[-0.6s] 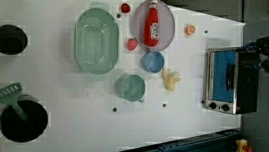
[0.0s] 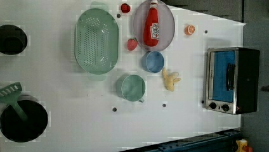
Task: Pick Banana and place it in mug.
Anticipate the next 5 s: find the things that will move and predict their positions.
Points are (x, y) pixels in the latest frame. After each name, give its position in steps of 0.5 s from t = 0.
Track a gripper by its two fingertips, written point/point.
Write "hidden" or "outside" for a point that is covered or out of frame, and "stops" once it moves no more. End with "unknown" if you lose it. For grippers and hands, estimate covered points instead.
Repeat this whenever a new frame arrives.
peeled toy banana: (170, 81) (170, 81) (170, 81) (170, 81) (170, 81) (182, 81) (199, 82) (217, 84) (214, 88) (200, 93) (177, 92)
robot gripper: outside outside outside (175, 76)/(187, 85) (167, 80)/(178, 87) (176, 81)/(186, 86) (193, 82)/(203, 83) (211, 82)/(220, 81) (207, 86)/(217, 83) (192, 91)/(202, 87) (169, 90)/(179, 89)

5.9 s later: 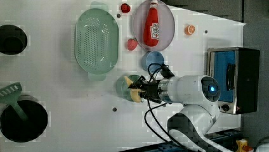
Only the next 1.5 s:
peeled toy banana: (134, 89) (132, 89) (130, 90) (129, 90)
robot gripper: (128, 87)/(138, 92) (148, 81)/(159, 92) (168, 75)/(181, 91) (179, 71)/(192, 91)

